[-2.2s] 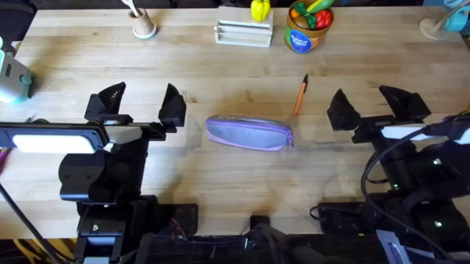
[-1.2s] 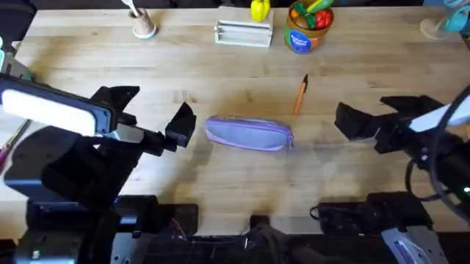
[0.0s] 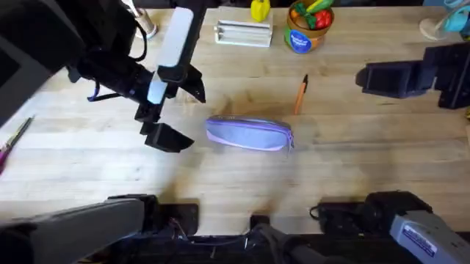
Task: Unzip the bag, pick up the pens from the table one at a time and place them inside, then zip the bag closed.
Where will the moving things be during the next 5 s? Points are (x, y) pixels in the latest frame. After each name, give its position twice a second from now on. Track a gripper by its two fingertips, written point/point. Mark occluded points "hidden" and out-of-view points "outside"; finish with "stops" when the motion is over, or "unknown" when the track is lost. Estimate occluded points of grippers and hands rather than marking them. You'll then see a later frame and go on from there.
purple zippered pencil case: (249, 133) (249, 133) (249, 133) (249, 133) (250, 133) (250, 133) (250, 133) (249, 134) (249, 134) (249, 134) (246, 124)
robot's left gripper: (206, 102)/(197, 140) (220, 103)/(211, 135) (223, 102)/(214, 134) (222, 107)/(214, 137) (218, 121)/(218, 121) stops
robot's right gripper: (360, 74)/(404, 69) (361, 70)/(405, 65) (361, 69)/(406, 64) (362, 68)/(406, 63) (360, 75)/(404, 70) (314, 121)/(345, 114) (283, 144)/(310, 134) (274, 145)/(299, 139) (285, 140)/(285, 140) (292, 134)/(292, 134) (276, 93)/(276, 93)

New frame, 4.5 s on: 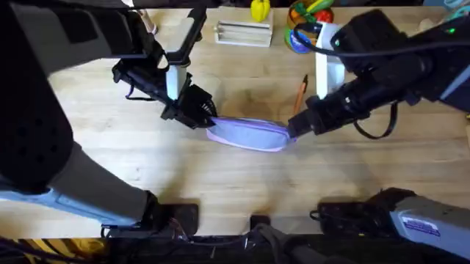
purple zippered pencil case: (249, 134) (246, 124) (241, 121) stops
robot's left gripper: (218, 121)/(218, 121) (218, 121)/(218, 121) (216, 122)/(216, 122) (214, 123)/(214, 123) (217, 116)/(214, 128) (211, 99)/(204, 129) (190, 87)/(183, 123) (188, 90)/(179, 126) stops
robot's right gripper: (292, 134)/(292, 134) (276, 93)/(276, 93) (218, 112)/(218, 112) (199, 122)/(212, 116) (237, 94)/(263, 77) (256, 84)/(258, 36) (258, 72)/(257, 58) (245, 96)/(245, 96) (240, 109)/(240, 109) (234, 119)/(234, 119) (236, 135)/(231, 109)

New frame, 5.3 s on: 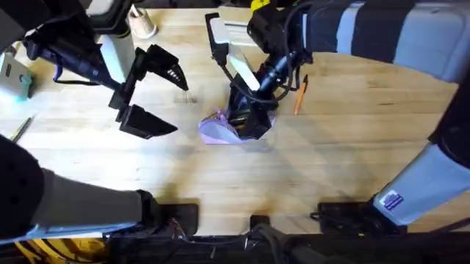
orange pen with black cap: (301, 95) (301, 95) (301, 95) (301, 95) (304, 95) (308, 96) (303, 92) (263, 69) (239, 88) (245, 111) hidden
robot's right gripper: (237, 135)/(231, 109) (253, 88)/(257, 56) (294, 46)/(330, 32) (292, 58)/(328, 59) (291, 95)/(321, 105) (306, 99)/(307, 99) (311, 87)/(311, 87) (269, 66)/(269, 66) (253, 92)/(253, 92) (274, 103)/(274, 103) (265, 106)/(265, 106)

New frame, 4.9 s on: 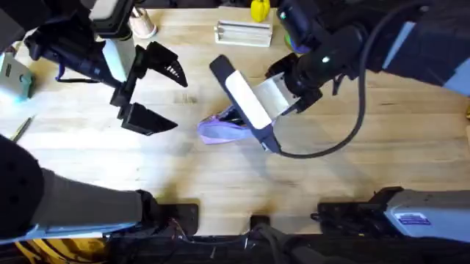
robot's left gripper: (187, 85)/(179, 122) (187, 85)/(179, 122) (187, 85)/(179, 122) (187, 85)/(179, 121) (186, 87)/(178, 123) (187, 97)/(179, 127) (190, 103)/(181, 130) (190, 103)/(181, 130) (190, 103)/(181, 130) (191, 99)/(184, 127) (200, 83)/(196, 111)
robot's right gripper: (271, 103)/(271, 103) (240, 115)/(240, 115) (242, 122)/(218, 96) (238, 126)/(224, 92) (223, 105)/(240, 73) (205, 96)/(232, 80) (199, 113)/(225, 104) (194, 136)/(220, 121) (205, 126)/(207, 126) (209, 119)/(209, 118) (210, 90)/(210, 90)

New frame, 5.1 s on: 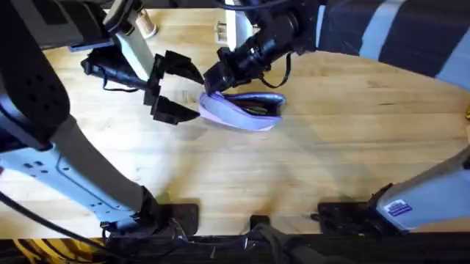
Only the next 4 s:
purple zippered pencil case: (242, 111) (242, 111) (246, 107) (249, 103) (248, 104) (247, 106) (246, 106) (246, 106) (244, 111)
robot's left gripper: (204, 81)/(201, 110) (221, 84)/(217, 108) (222, 91)/(222, 92) (227, 87)/(227, 87) (223, 92)/(223, 92) (224, 91)/(224, 91) (220, 94)/(220, 94) (220, 95)/(220, 95) (220, 81)/(218, 107)
robot's right gripper: (210, 90)/(210, 90) (210, 90)/(210, 90) (216, 83)/(217, 83) (228, 76)/(228, 76) (257, 79)/(257, 79) (286, 81)/(286, 81) (327, 82)/(327, 82) (328, 93)/(329, 93) (325, 36)/(364, 44)

